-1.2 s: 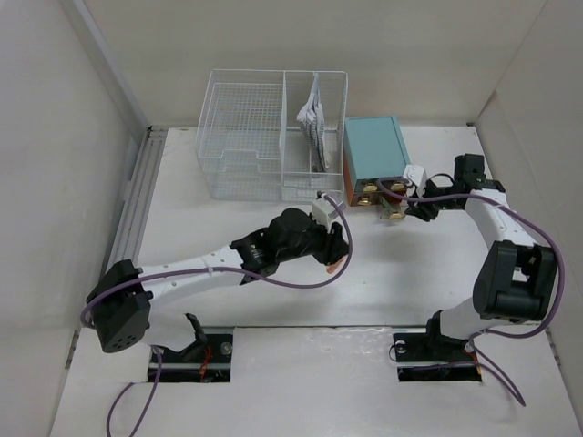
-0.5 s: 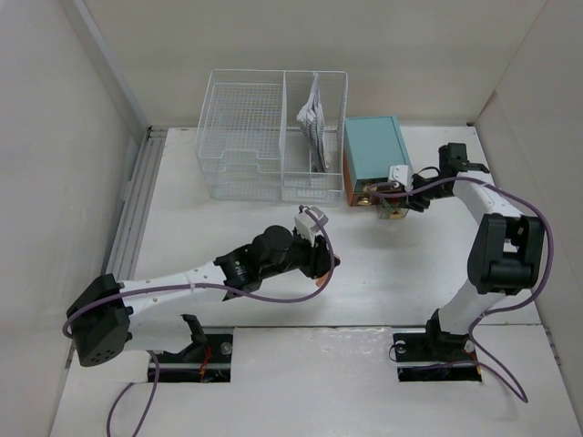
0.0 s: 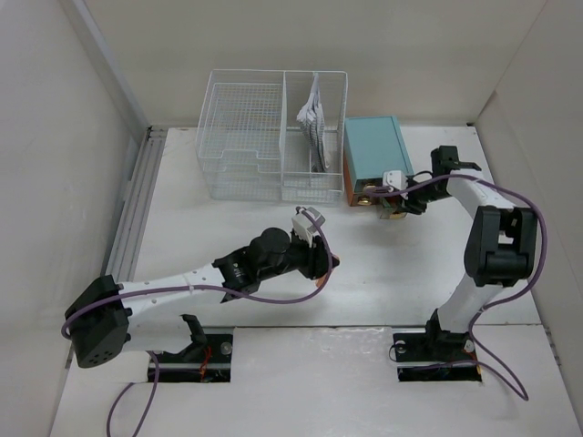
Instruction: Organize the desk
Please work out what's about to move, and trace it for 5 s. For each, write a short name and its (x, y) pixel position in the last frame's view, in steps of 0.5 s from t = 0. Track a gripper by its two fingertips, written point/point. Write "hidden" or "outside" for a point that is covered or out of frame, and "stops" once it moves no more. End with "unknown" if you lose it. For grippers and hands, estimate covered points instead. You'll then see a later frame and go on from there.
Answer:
orange highlighter: (326, 272) (327, 272) (343, 261) (360, 250) (380, 233) (394, 219) (397, 221) stops
clear drawer with gold knob: (391, 201) (391, 202) (393, 210) (396, 217) (397, 223) (397, 223) (397, 223) (397, 223) (397, 223) (396, 222) (395, 219)
robot's left gripper: (332, 255)/(338, 260) (333, 255)/(339, 261) (344, 250)/(350, 256) (367, 234)/(374, 238) (390, 210)/(396, 215) (399, 206)/(406, 210) (402, 198)/(408, 202) (401, 197)/(409, 202) (400, 203)/(402, 205) (328, 271)/(352, 290) (308, 280)/(332, 294)
robot's right gripper: (396, 211)/(396, 204) (397, 212)/(396, 211) (400, 226)/(400, 226) (406, 238)/(405, 219) (430, 218)/(430, 218) (439, 212)/(439, 212) (436, 215)/(436, 215) (436, 216)/(436, 216) (438, 211)/(442, 207) (401, 231)/(401, 231) (398, 233)/(398, 233)

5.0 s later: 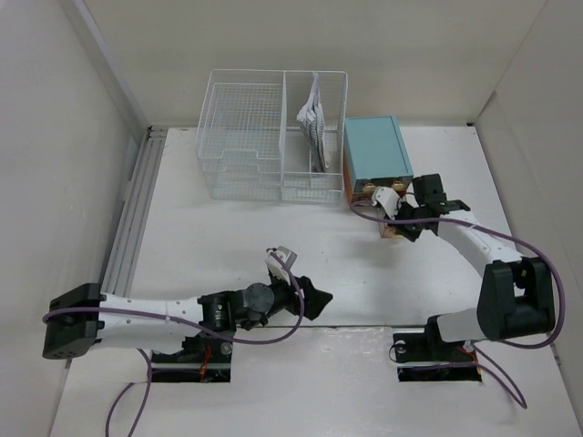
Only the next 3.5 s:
orange highlighter: (395, 224) (390, 210) (392, 207) (392, 206) (392, 204) (392, 200) hidden hidden
clear drawer with gold knob: (394, 218) (390, 205) (391, 203) (391, 201) (391, 201) (390, 196) (388, 189) (387, 188)
robot's left gripper: (308, 281)/(332, 294) (307, 283)/(331, 295) (308, 285)/(332, 297) (305, 288)/(330, 300) stops
robot's right gripper: (398, 231)/(398, 231) (397, 212)/(397, 212) (397, 207)/(397, 207) (404, 208)/(404, 208) (399, 220)/(399, 220) (394, 215)/(394, 215) (390, 205)/(390, 205) (404, 192)/(407, 194)

